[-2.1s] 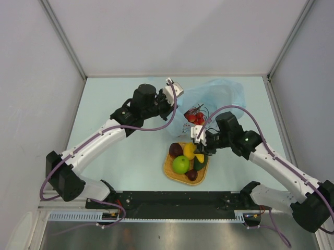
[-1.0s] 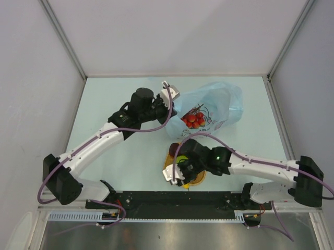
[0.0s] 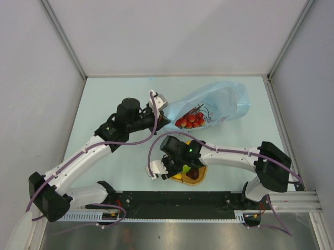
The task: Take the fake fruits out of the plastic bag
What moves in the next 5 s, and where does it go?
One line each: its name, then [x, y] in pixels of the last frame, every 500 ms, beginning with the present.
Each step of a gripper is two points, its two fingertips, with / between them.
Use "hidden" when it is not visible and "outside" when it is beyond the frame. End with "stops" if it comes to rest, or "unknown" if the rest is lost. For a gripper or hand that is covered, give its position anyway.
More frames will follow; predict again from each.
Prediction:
light blue plastic bag: [210, 105] [210, 106] [210, 106] [205, 108] [203, 109] [202, 113] [198, 113] [198, 110] [198, 110] [199, 108] [196, 108]
red lychee bunch: [191, 120] [191, 120] [191, 119] [188, 121] [187, 120] [188, 121] [190, 119] [190, 117] [191, 117] [195, 115] [197, 114]
robot's left gripper: [170, 121]/[170, 121] [171, 122]/[171, 122] [171, 123]/[171, 123] [167, 124]/[167, 124] [162, 128]/[162, 128] [168, 119]/[168, 119] [174, 115]/[174, 115] [175, 114]/[175, 114] [175, 114]/[175, 114] [176, 111]/[176, 111] [178, 95]/[178, 95]
robot's right gripper: [168, 174]/[165, 169] [170, 176]/[165, 167] [168, 176]/[164, 164] [176, 135]/[178, 125] [192, 117]/[193, 115] [210, 120]/[215, 118] [206, 109]/[211, 109] [203, 106]/[208, 108] [200, 106]/[202, 107] [202, 100]/[202, 100] [196, 102]/[196, 102]

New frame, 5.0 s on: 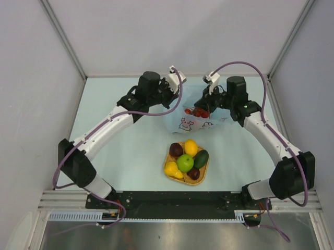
light blue plastic bag: [196, 108] [180, 93] [165, 81] [161, 85] [160, 90] [160, 90] [160, 90] [160, 90] [160, 90] [159, 91] [163, 90]
red lychee bunch: [197, 114] [177, 118] [165, 128] [177, 145] [188, 152] [182, 150] [180, 153] [180, 153] [179, 151] [175, 148] [175, 148]
robot's left gripper: [178, 95]/[178, 95] [163, 87]/[163, 87] [137, 57]/[137, 57] [145, 84]/[145, 84] [147, 85]/[148, 85] [148, 89]/[149, 89] [148, 89]/[149, 89] [149, 89]/[149, 89] [149, 89]/[149, 89] [147, 88]/[152, 91] [131, 82]/[146, 90]
robot's right gripper: [196, 103]/[196, 103] [194, 75]/[194, 75] [167, 110]/[167, 110] [176, 132]/[176, 132] [184, 139]/[184, 139] [180, 136]/[180, 136] [181, 140]/[181, 140] [185, 143]/[186, 141] [189, 145]/[190, 143] [188, 142]/[189, 139] [188, 140]/[190, 136]

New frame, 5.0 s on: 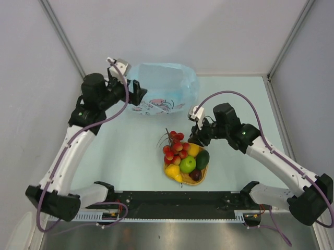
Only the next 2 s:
light blue plastic bag: [163, 89] [167, 101] [167, 98] [167, 91] [182, 91]
robot's left gripper: [132, 82]/[147, 90] [146, 121]/[154, 128] [135, 87]/[136, 88] [118, 67]/[129, 75] [124, 81]/[134, 87]
robot's right gripper: [188, 140]/[190, 137] [193, 130]/[196, 126] [190, 114]/[192, 112] [194, 62]/[198, 60] [235, 66]/[239, 65]

